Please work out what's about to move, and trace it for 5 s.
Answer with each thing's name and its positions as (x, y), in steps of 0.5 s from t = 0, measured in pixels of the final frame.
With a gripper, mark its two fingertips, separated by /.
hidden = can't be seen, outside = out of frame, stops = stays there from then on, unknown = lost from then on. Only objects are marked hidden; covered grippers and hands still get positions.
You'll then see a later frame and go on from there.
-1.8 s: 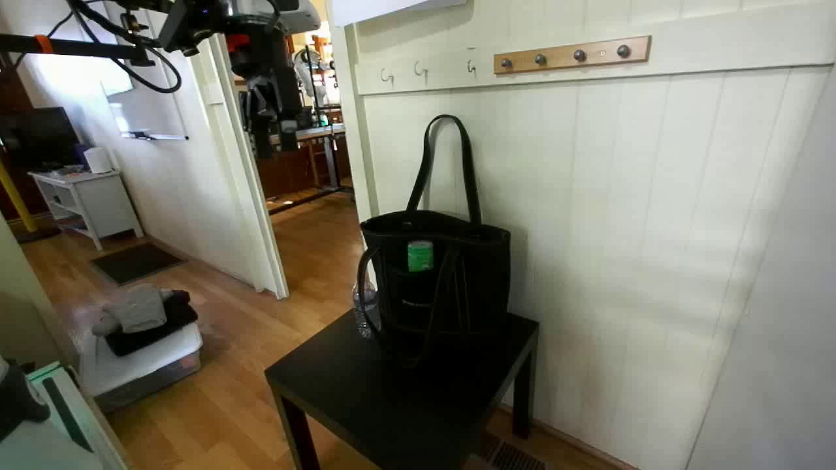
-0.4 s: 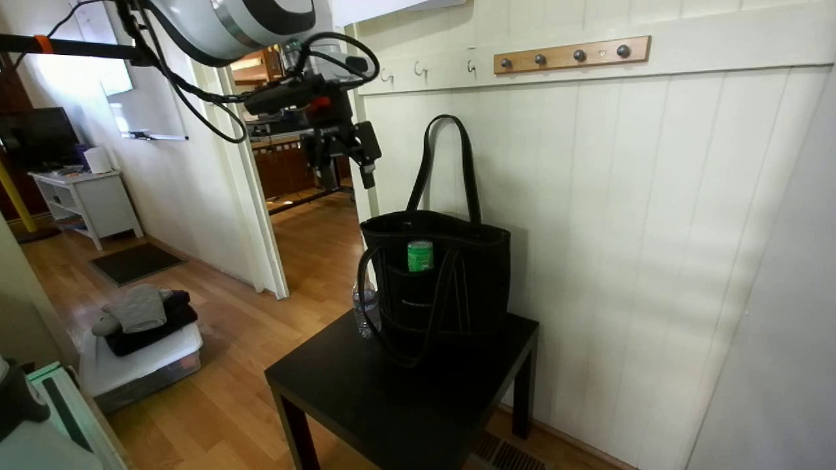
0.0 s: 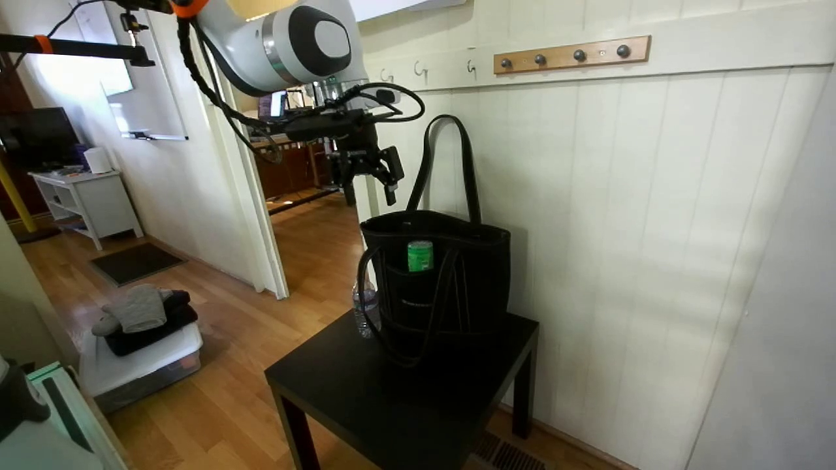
green plastic bottle: (422, 275) (422, 275) (422, 275) (422, 275) (422, 275) (422, 275) (422, 275) (421, 275) (423, 269) (419, 256) (416, 246)
gripper: (392, 203)/(355, 204) (395, 204)/(358, 205) (417, 220)/(382, 218) (431, 234)/(395, 232) (431, 240)/(397, 238) (434, 244)/(401, 242) (432, 248)/(401, 246) (432, 250)/(408, 248) (434, 244)/(410, 242) (428, 230)/(404, 231) (420, 215)/(395, 224)

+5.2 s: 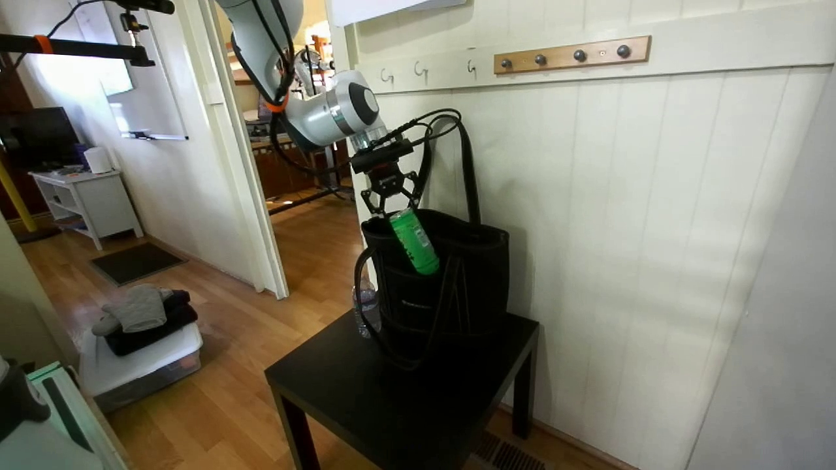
green plastic bottle: (415, 244) (419, 238) (421, 234) (422, 230) (423, 226) (421, 217) (419, 211) (421, 198) (441, 198) (446, 201) (450, 203)
gripper: (417, 213)/(393, 224) (418, 206)/(396, 221) (422, 206)/(402, 221) (424, 208)/(404, 223) (419, 194)/(398, 210) (416, 183)/(394, 200) (413, 174)/(390, 191) (414, 163)/(392, 181) (428, 168)/(412, 189) (436, 171)/(423, 192) (439, 178)/(427, 200)

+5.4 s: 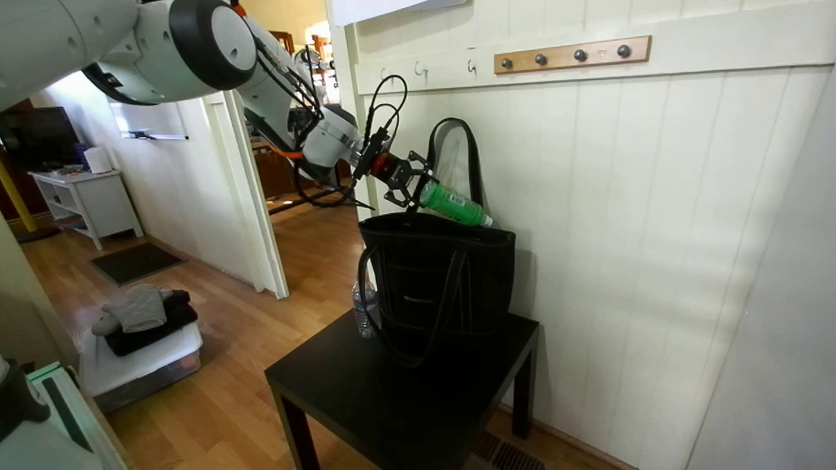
gripper: (439, 181)/(427, 203) (439, 181)/(427, 204) (434, 186)/(424, 208) (430, 192)/(420, 214) (429, 197)/(418, 217) (431, 197)/(419, 217) (428, 189)/(412, 216) (428, 187)/(412, 213) (425, 188)/(406, 213) (416, 185)/(392, 202) (419, 182)/(393, 187)

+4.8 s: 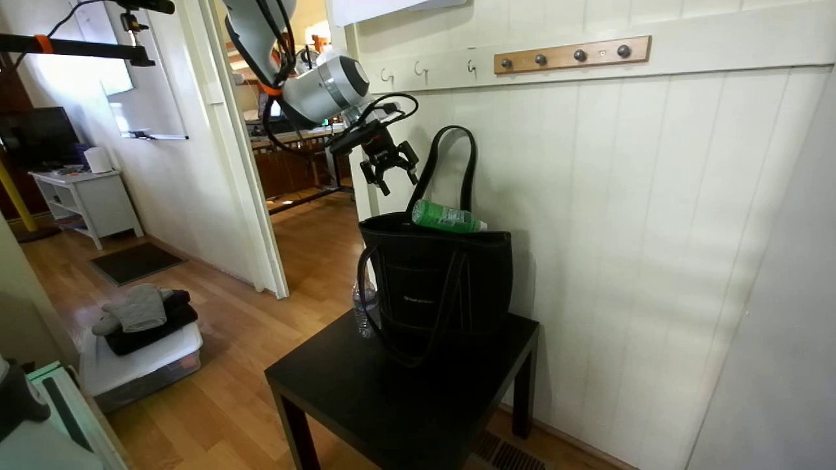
gripper: (417, 182)/(391, 193) (426, 181)/(402, 181) (441, 182)/(419, 177) (458, 192)/(436, 186) (467, 201)/(444, 194) (474, 205)/(450, 197) (473, 205)/(450, 197) (473, 211)/(450, 203) (472, 215)/(449, 208) (471, 222)/(448, 214) (467, 226)/(451, 220)

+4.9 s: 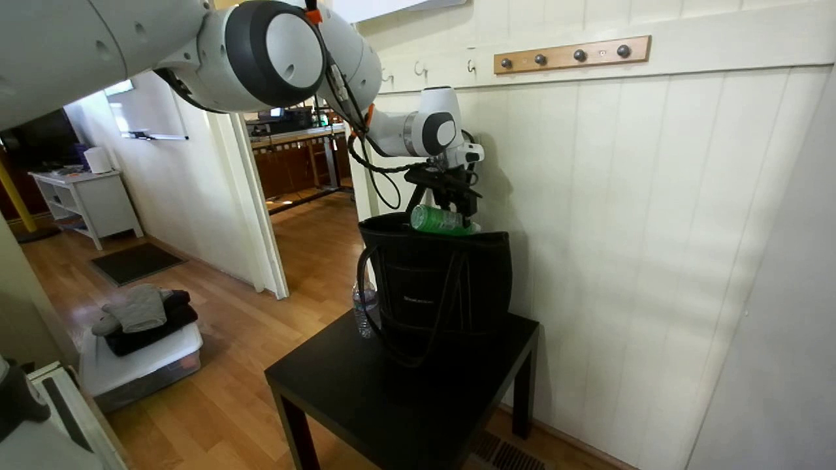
green plastic bottle: (444, 222) (442, 221) (438, 210) (423, 202) (426, 202) (421, 214) (422, 220) (426, 224) stops
gripper: (468, 225)/(451, 220) (466, 223)/(451, 219) (462, 211)/(447, 207) (446, 203)/(433, 198) (449, 201)/(437, 195) (446, 211)/(435, 205) (438, 209)/(428, 203) (443, 214)/(432, 208) (448, 217)/(437, 211) stops

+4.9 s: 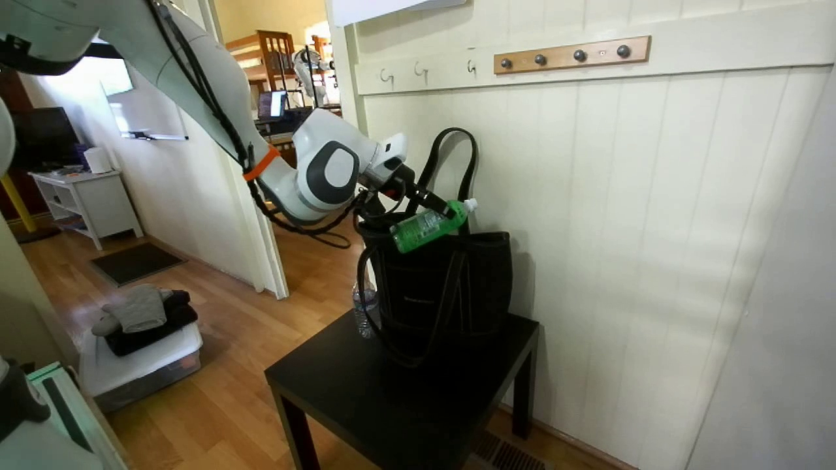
green plastic bottle: (431, 227) (438, 231) (444, 234) (446, 232) (448, 231) (448, 231) (440, 230) (443, 234) (445, 239) (443, 245) (440, 248)
gripper: (451, 215)/(440, 210) (455, 217)/(442, 212) (461, 223)/(449, 216) (461, 220)/(450, 214) (464, 220)/(454, 213) (464, 220)/(453, 213) (455, 220)/(445, 212) (460, 227)/(449, 219) (461, 228)/(450, 221) (457, 234)/(447, 226) (457, 239)/(447, 231)

